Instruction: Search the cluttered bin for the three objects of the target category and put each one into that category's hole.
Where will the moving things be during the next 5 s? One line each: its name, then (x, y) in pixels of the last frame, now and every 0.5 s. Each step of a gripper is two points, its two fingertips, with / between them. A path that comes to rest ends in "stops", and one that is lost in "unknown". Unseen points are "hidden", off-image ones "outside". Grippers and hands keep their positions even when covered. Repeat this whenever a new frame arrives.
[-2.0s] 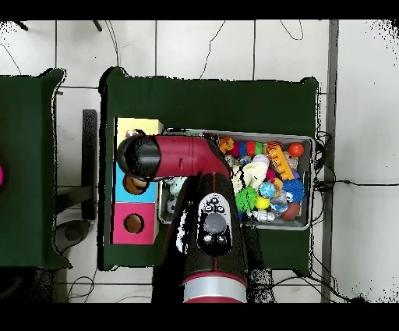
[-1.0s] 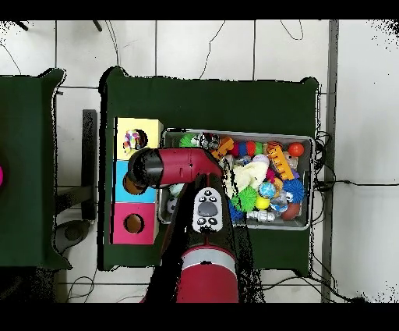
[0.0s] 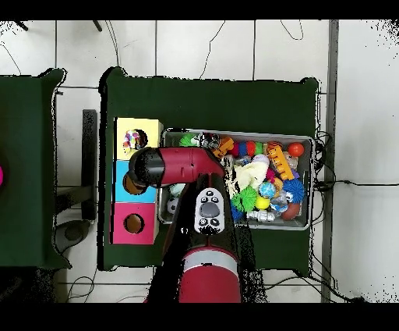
gripper: (173, 159)/(173, 159) (176, 154)/(176, 154) (181, 148)/(181, 148) (178, 149)/(178, 149) (163, 151)/(163, 151) (149, 151)/(149, 151) (142, 143)/(142, 143) (138, 126)/(138, 126) (137, 128)/(137, 128) (138, 141)/(138, 141) (138, 143)/(138, 143)

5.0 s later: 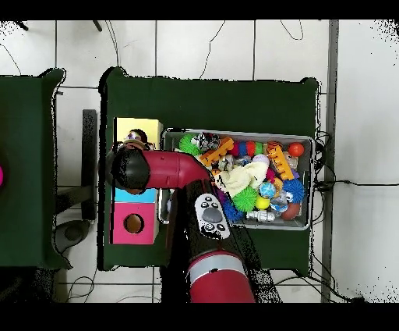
gripper: (138, 143)/(138, 143) (139, 144)/(139, 144) (140, 144)/(140, 144) (140, 142)/(140, 142) (141, 140)/(141, 140) (143, 136)/(143, 136) (141, 137)/(141, 137) (141, 139)/(141, 139) (142, 144)/(142, 144) stops

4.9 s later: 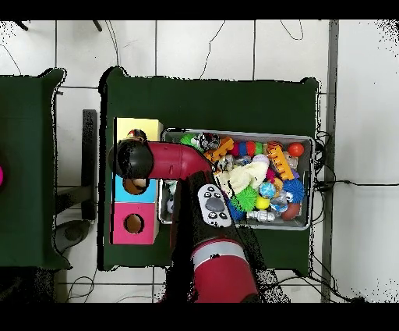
gripper: (139, 145)/(139, 145) (136, 143)/(136, 143) (128, 144)/(128, 144) (123, 144)/(123, 144) (130, 136)/(130, 136) (140, 128)/(140, 128) (145, 132)/(145, 132) (146, 139)/(146, 139) (146, 139)/(146, 139) (142, 131)/(142, 131) (146, 124)/(146, 124)

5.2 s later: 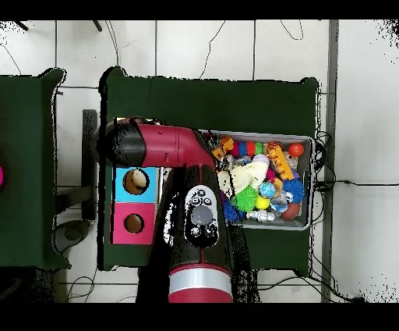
gripper: (149, 122)/(149, 122) (148, 127)/(148, 127) (146, 135)/(146, 135) (139, 137)/(139, 137) (128, 137)/(128, 137) (123, 140)/(123, 140) (127, 140)/(127, 140) (131, 137)/(131, 137) (132, 133)/(132, 133) stops

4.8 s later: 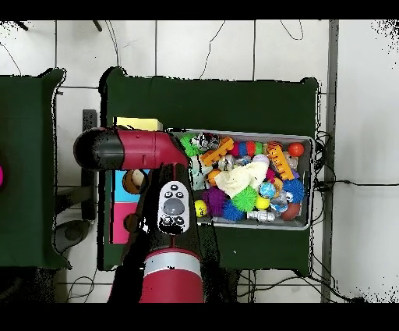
gripper: (132, 133)/(132, 133) (133, 133)/(133, 133) (138, 131)/(138, 131) (146, 137)/(146, 137) (144, 141)/(144, 141) (144, 140)/(144, 140) (143, 138)/(143, 138) (141, 137)/(141, 137) (143, 148)/(143, 148) (187, 170)/(187, 170) unknown

